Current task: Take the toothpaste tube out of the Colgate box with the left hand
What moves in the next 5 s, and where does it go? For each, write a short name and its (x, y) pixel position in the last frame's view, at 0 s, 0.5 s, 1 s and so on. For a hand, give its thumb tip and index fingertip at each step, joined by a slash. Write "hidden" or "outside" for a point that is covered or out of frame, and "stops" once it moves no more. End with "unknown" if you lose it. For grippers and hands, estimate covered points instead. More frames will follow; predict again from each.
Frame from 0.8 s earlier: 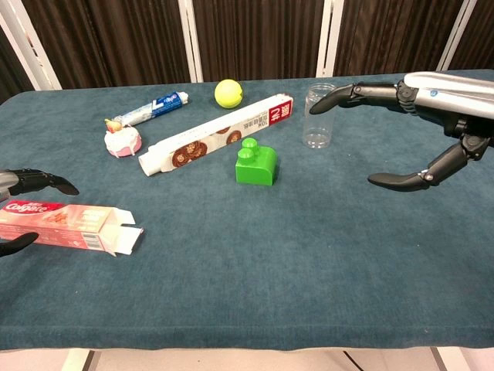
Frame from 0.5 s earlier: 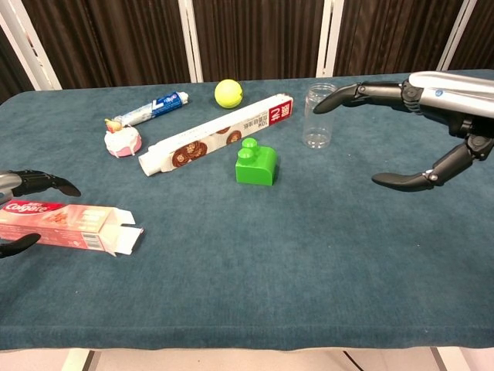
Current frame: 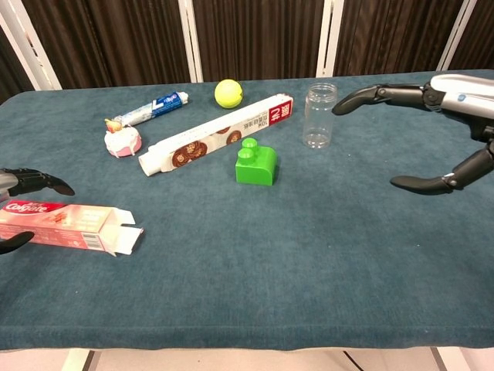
pink Colgate box: (63, 226) (63, 226) (64, 224) (67, 220) (68, 215) (53, 199) (41, 184) (29, 171) (19, 165) (17, 120) (36, 121)
pink toothpaste tube: hidden hidden hidden hidden hidden hidden hidden hidden (40, 182) (50, 177) (44, 200)
left robot hand: (34, 233)/(75, 194) (14, 238)/(54, 198) (4, 239)/(44, 201) (14, 236)/(50, 201) (13, 233)/(44, 197) outside outside outside outside outside outside
right robot hand: (391, 181)/(333, 112) (453, 181)/(417, 110) (492, 189)/(471, 116) (492, 205)/(469, 132) (492, 207)/(469, 133) (492, 208)/(472, 134) outside outside outside outside (492, 227)/(484, 154)

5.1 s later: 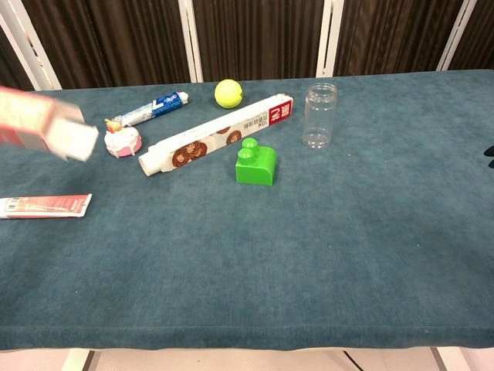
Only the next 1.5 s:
pink Colgate box: (40, 124) (48, 237) stops

